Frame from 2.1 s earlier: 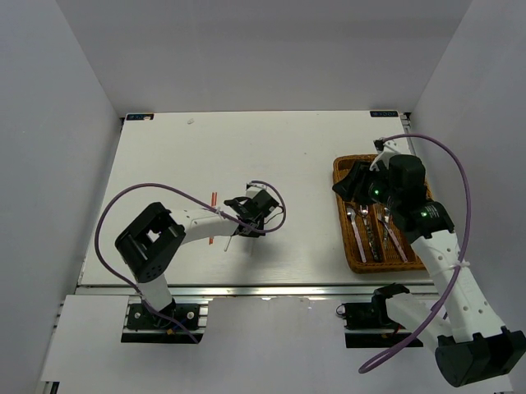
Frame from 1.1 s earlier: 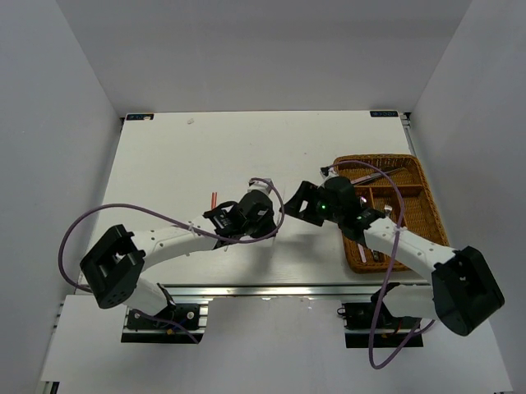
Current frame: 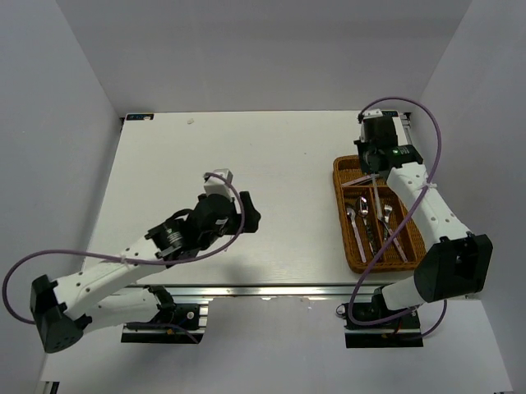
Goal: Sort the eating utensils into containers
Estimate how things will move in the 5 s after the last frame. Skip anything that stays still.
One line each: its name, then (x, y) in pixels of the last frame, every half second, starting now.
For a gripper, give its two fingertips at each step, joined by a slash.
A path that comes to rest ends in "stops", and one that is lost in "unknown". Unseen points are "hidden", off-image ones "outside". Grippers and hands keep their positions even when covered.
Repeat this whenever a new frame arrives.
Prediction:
white chopstick: (375, 182) hidden hidden (416, 228) (416, 228) hidden hidden hidden hidden (416, 228) (416, 228)
white chopstick: (237, 221) (237, 221) (237, 221) (237, 221) (237, 221) (237, 221) (237, 221) (245, 222) (255, 222) (271, 217) (288, 212)
robot's left gripper: (232, 215)/(259, 215) (209, 224)/(237, 225) (209, 224)/(236, 225) (206, 224)/(234, 225) (205, 210)/(231, 207) (228, 215)/(242, 216) (231, 224)/(239, 225) (241, 225)/(242, 225) (253, 230)/(253, 230) (269, 223)/(269, 223) (263, 220)/(287, 220)
robot's right gripper: (369, 165)/(369, 165) (415, 201)/(415, 201) (423, 209)/(426, 208) (407, 190)/(435, 189) (354, 159)/(378, 165) (330, 173)/(344, 175) (326, 177)/(341, 177) (318, 183)/(320, 181) (313, 173)/(327, 180) (273, 204)/(290, 210) (279, 205)/(279, 205)

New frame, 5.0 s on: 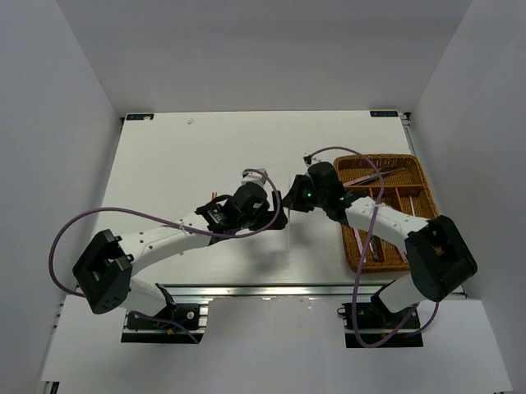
white chopstick: (289, 212) (369, 194) (406, 209) (415, 221) stops
robot's left gripper: (261, 220)/(286, 220) (218, 211)/(247, 212) (206, 221)/(235, 224) (205, 221)/(234, 223) (205, 221)/(234, 223) (205, 223)/(234, 225) stops
robot's right gripper: (282, 203)/(282, 203) (366, 175)/(366, 175) (416, 198)/(416, 198) (421, 219)/(423, 218) (413, 203)/(439, 199) (411, 214)/(421, 213) (419, 224)/(427, 224) (418, 226)/(425, 226) (420, 226)/(420, 226) (418, 222)/(418, 222) (424, 214)/(424, 214)

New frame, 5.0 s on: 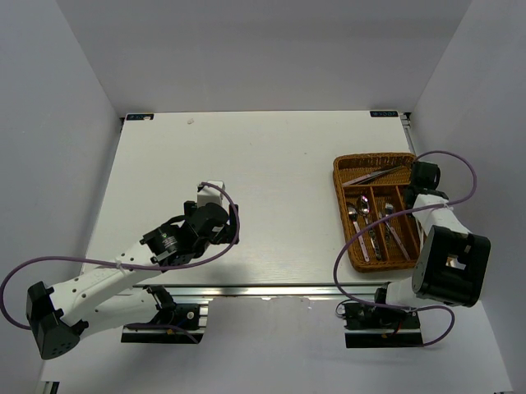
orange chopstick: hidden hidden hidden hidden (214, 218) (214, 218) (214, 218) (214, 218) (214, 218) (216, 218) (226, 217)
robot's left gripper: (207, 223)/(236, 226) (207, 223)/(236, 227) (207, 223)/(236, 226) (207, 223)/(235, 226) (190, 218)/(219, 216) (189, 198)/(218, 193) (198, 189)/(225, 185) (207, 199)/(223, 197) (212, 208)/(223, 206) (213, 211)/(223, 210) (226, 210)/(226, 210)
robot's right gripper: (424, 214)/(424, 214) (421, 212)/(421, 212) (420, 206)/(422, 206) (414, 192)/(426, 192) (385, 135)/(417, 138) (363, 182)/(388, 189) (342, 177)/(360, 180) (330, 183)/(344, 186) (326, 186)/(340, 188) stops

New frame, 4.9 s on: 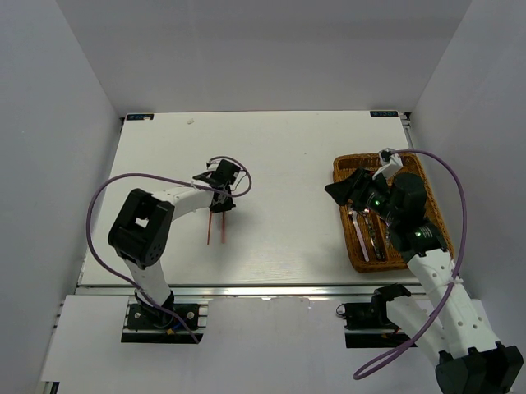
orange chopstick: (224, 217) (234, 219) (243, 209) (250, 205) (262, 201) hidden hidden hidden (420, 225) hidden hidden
robot's left gripper: (223, 210)/(224, 210) (233, 213)/(233, 213) (240, 200)/(240, 200) (249, 195)/(249, 195) (231, 197)/(256, 189) (176, 198)/(205, 194) (174, 212)/(203, 209) (177, 212)/(207, 210) (176, 212)/(205, 210) (177, 206)/(204, 204) (205, 194)/(220, 193)
robot's right gripper: (326, 186)/(339, 188) (320, 190)/(335, 192) (269, 236)/(283, 230) (247, 221)/(258, 218) (257, 210)/(257, 210) (347, 184)/(347, 184) (412, 214)/(412, 214) (424, 226)/(428, 225) (412, 199)/(442, 196) (347, 166)/(375, 165) (324, 171)/(348, 168)

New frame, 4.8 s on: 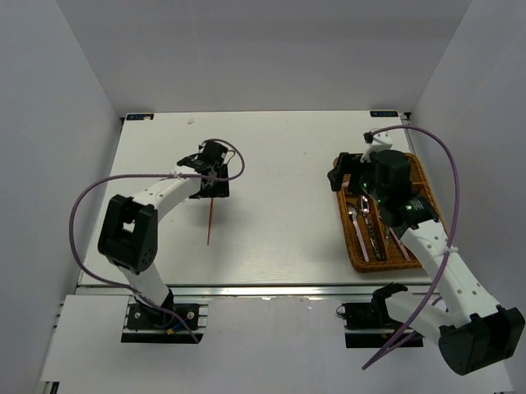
orange chopstick: (210, 218) (212, 218) (215, 225) (238, 220) (260, 212) (297, 191) hidden hidden hidden hidden (423, 223)
robot's left gripper: (198, 196)/(220, 196) (207, 200)/(213, 199) (211, 201)/(211, 201) (236, 193)/(236, 193) (257, 188)/(257, 188) (232, 183)/(256, 175) (174, 207)/(204, 203) (157, 208)/(187, 200) (159, 208)/(189, 201) (159, 208)/(189, 201) (134, 195)/(166, 183)
robot's right gripper: (329, 173)/(354, 172) (317, 179)/(339, 174) (308, 183)/(327, 178) (269, 215)/(282, 212) (256, 209)/(264, 208) (275, 189)/(275, 189) (362, 179)/(362, 179) (419, 205)/(419, 205) (414, 211)/(427, 207) (405, 175)/(437, 176) (394, 192)/(428, 195)

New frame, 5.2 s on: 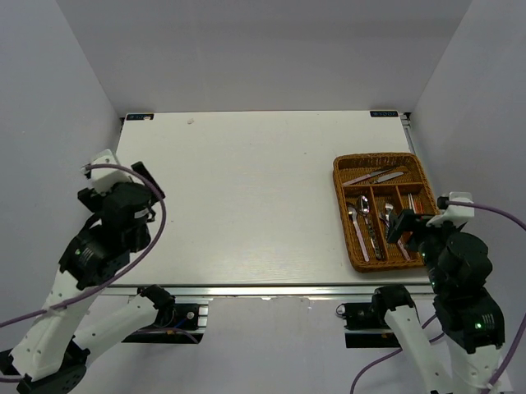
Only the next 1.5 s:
robot's left gripper: (112, 193)/(145, 177) (81, 219)/(115, 201) (75, 227)/(108, 209) (75, 228)/(108, 209)
robot's right gripper: (391, 213)/(425, 214) (424, 229)/(462, 231) (424, 232)/(462, 233) (419, 230)/(457, 231)

